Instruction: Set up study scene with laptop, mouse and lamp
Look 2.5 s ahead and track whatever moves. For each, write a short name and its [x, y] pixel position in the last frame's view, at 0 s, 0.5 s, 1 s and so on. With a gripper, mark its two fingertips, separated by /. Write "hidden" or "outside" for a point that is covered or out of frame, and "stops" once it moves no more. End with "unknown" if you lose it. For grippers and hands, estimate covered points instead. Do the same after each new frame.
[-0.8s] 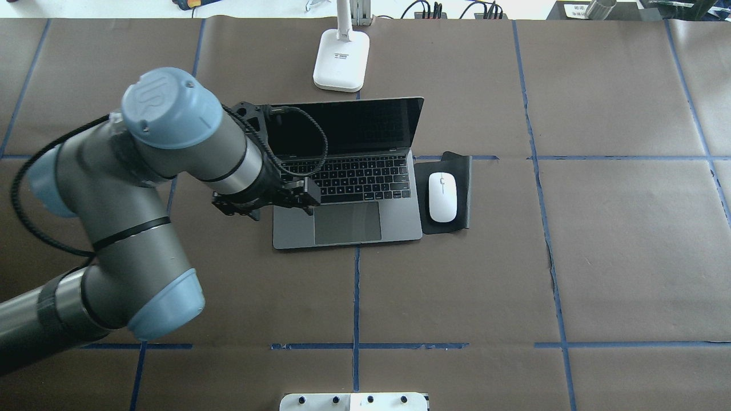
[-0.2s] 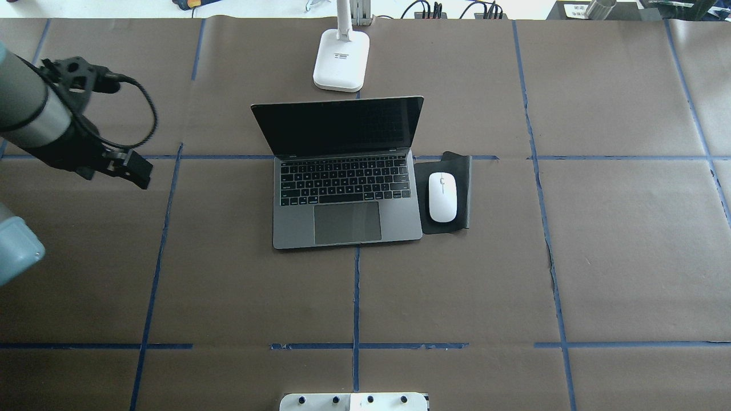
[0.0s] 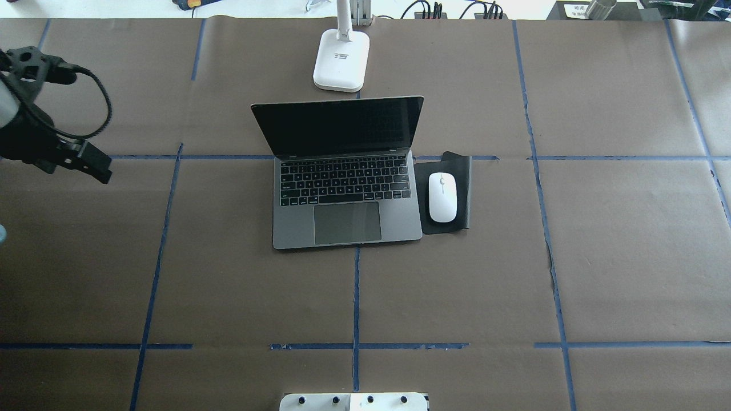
robot's left gripper: [45, 168]/[97, 177] outside outside outside outside outside

